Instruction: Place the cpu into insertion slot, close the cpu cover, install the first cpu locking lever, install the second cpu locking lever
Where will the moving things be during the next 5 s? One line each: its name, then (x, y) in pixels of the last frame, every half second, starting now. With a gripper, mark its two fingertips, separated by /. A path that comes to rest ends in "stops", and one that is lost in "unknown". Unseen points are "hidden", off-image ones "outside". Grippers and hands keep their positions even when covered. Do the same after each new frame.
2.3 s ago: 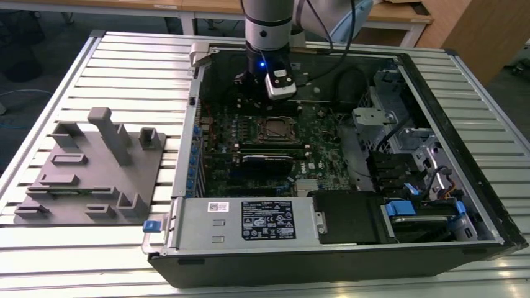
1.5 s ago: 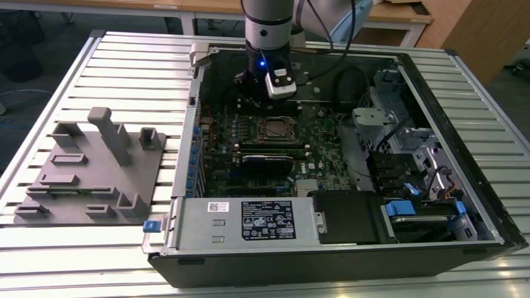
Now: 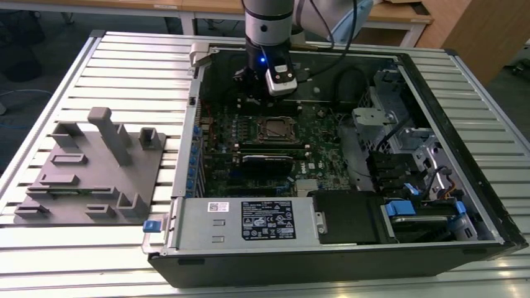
gripper: (265, 118)/(265, 118) (265, 117)/(265, 117) (266, 117)/(266, 117) (271, 117)/(271, 117) (274, 117)/(274, 117) (274, 118)/(274, 118) (275, 118)/(274, 118) (275, 120)/(275, 120) stops

